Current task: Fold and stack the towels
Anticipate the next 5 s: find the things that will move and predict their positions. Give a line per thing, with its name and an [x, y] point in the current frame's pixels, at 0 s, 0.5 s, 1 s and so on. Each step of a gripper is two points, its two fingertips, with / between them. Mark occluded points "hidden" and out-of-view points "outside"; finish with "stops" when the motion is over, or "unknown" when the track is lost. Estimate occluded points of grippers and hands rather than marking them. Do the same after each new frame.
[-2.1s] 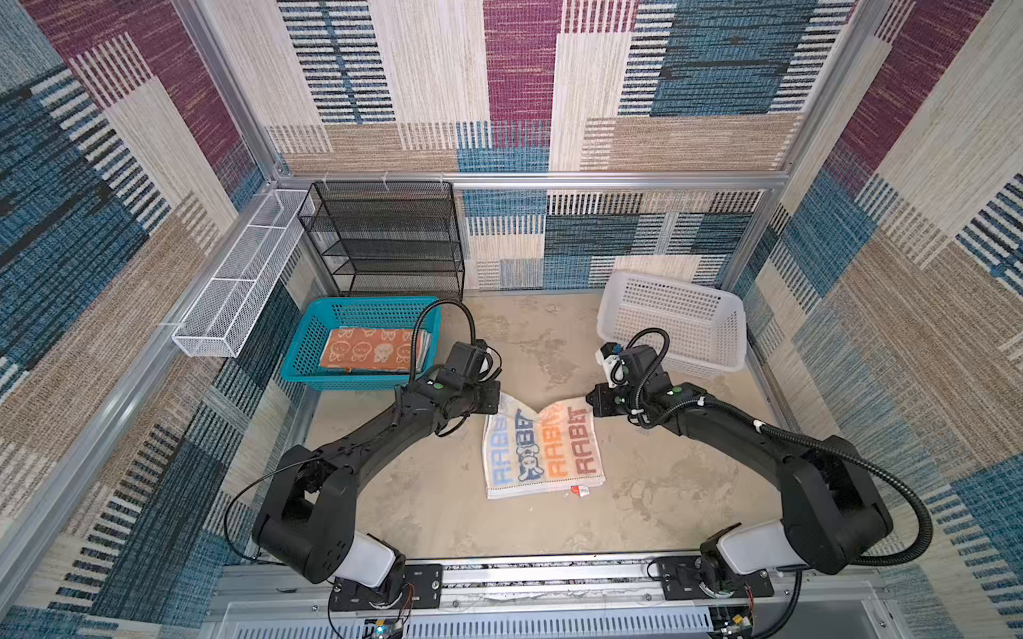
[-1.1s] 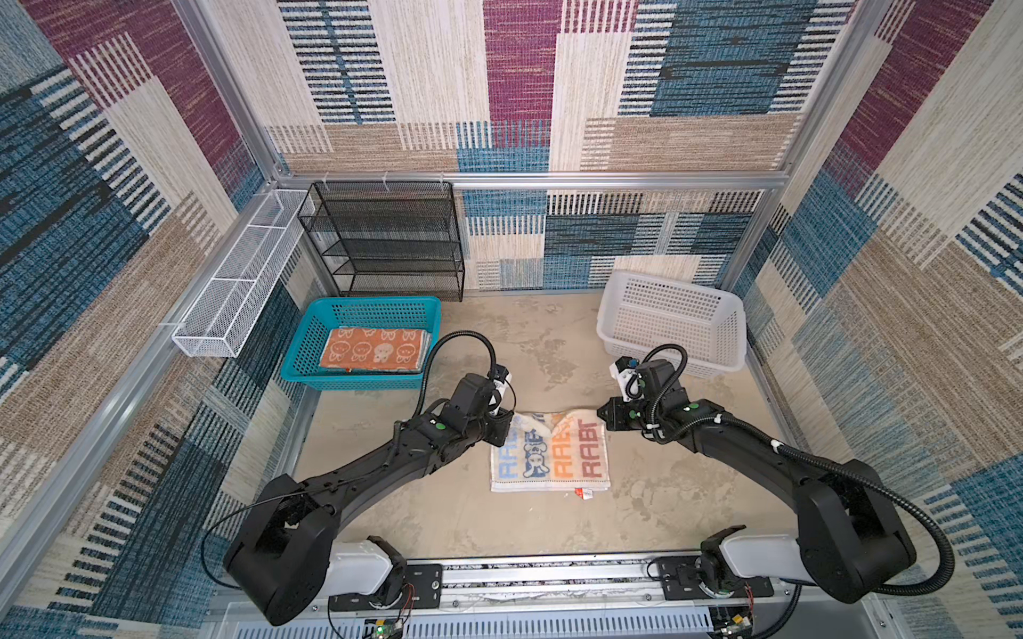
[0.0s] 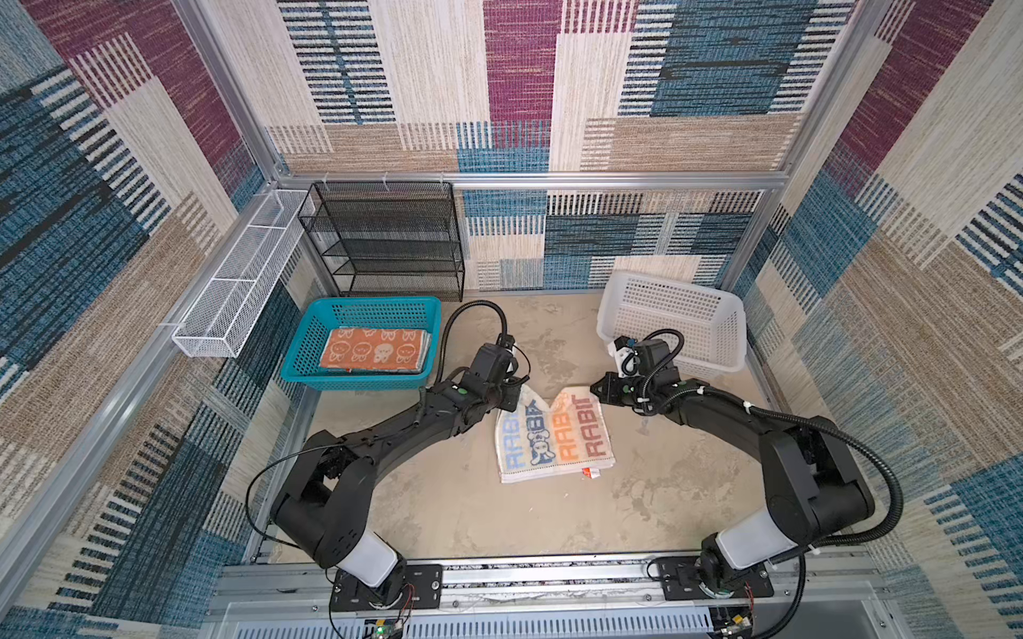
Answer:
white towel with colorful RABBIT lettering: [553, 435] [555, 443] [555, 447] [555, 447] [555, 447] [553, 445] [545, 427] [545, 421] [545, 416] stops
robot's left gripper: [509, 383]/[510, 384] [495, 435]/[496, 435] [498, 440]/[509, 445] [482, 441]/[519, 449] [486, 455]/[522, 447] [493, 461]/[521, 439] [502, 419]/[527, 397] [490, 408]/[521, 393] [483, 429]/[512, 415] [490, 417]/[507, 410] [495, 416]/[501, 414]
robot's right gripper: [591, 389]/[592, 389] [603, 437]/[604, 437] [600, 434]/[601, 435] [597, 436]/[601, 436] [595, 433]/[604, 434] [590, 440]/[596, 441] [584, 420]/[586, 420] [587, 406]/[590, 407] [589, 414]/[597, 416] stops

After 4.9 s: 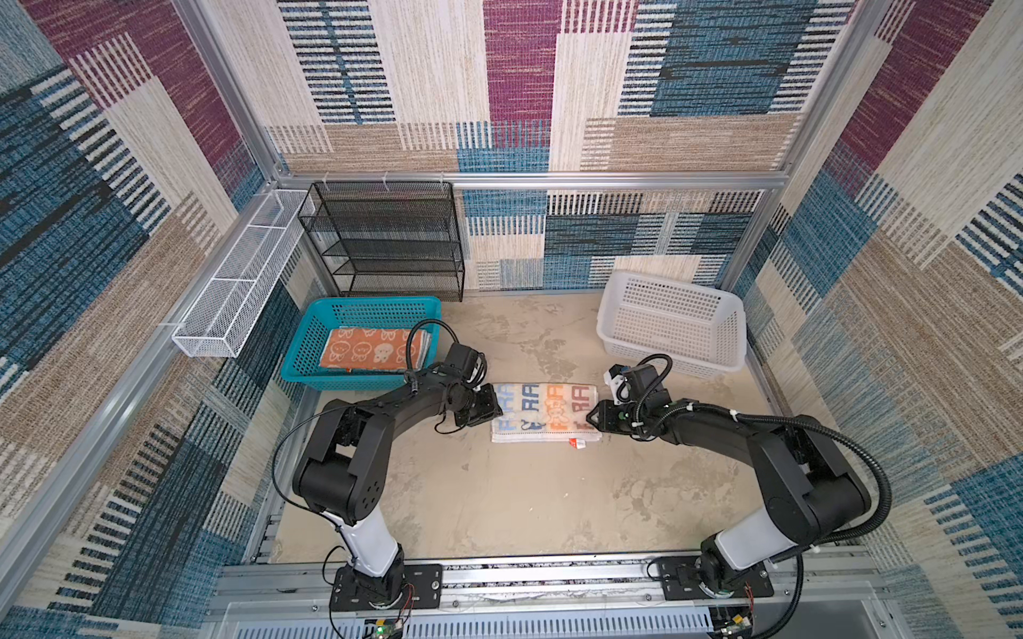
white towel with colorful RABBIT lettering: [545, 412] [545, 412] [547, 416] [547, 421] [548, 419] [548, 419] [548, 419] [548, 419] [551, 419] [551, 417] [491, 358]
robot's left gripper: [493, 417]/[503, 413] [498, 409]/[499, 409] [498, 427]/[499, 427] [500, 440]/[501, 440] [485, 414]/[513, 403] [505, 429]/[533, 410] [496, 408]/[528, 396] [479, 428]/[516, 422] [499, 430]/[518, 428] [508, 428]/[510, 428] [469, 340]/[471, 340]
robot's right gripper: [587, 418]/[597, 420] [592, 411]/[593, 411] [600, 428]/[601, 428] [599, 436]/[601, 436] [585, 413]/[608, 414] [569, 431]/[592, 438] [571, 417]/[597, 419] [580, 420]/[611, 422] [568, 418]/[597, 419] [565, 417]/[594, 419] [552, 386]/[581, 386]

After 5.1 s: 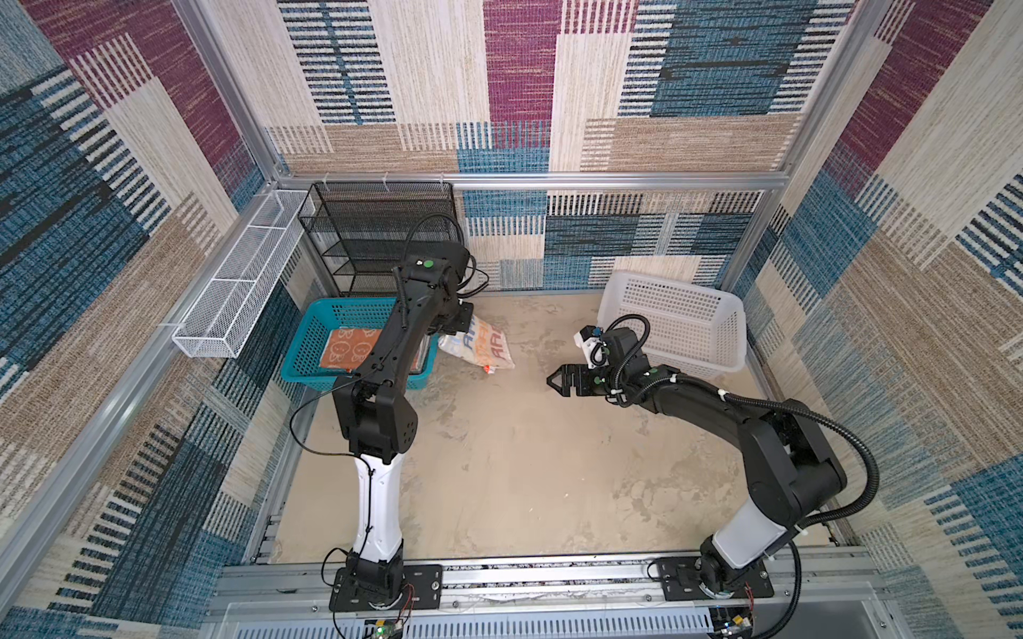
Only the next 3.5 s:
white towel with colorful RABBIT lettering: [476, 343] [438, 342] [416, 340] [395, 339] [391, 341] [388, 344] [383, 344] [376, 363]
robot's left gripper: [451, 330]/[453, 331] [390, 323]/[392, 324] [365, 322]/[366, 323] [350, 329]/[352, 330] [346, 336]/[348, 337] [324, 337]/[365, 343] [361, 359]/[403, 357] [388, 393]/[427, 392]
robot's right gripper: [547, 380]/[576, 380] [517, 370]/[545, 365] [509, 369]/[537, 363] [506, 369]/[533, 363] [506, 374]/[534, 368] [513, 369]/[542, 363] [584, 357]/[623, 354] [648, 378]/[691, 382]

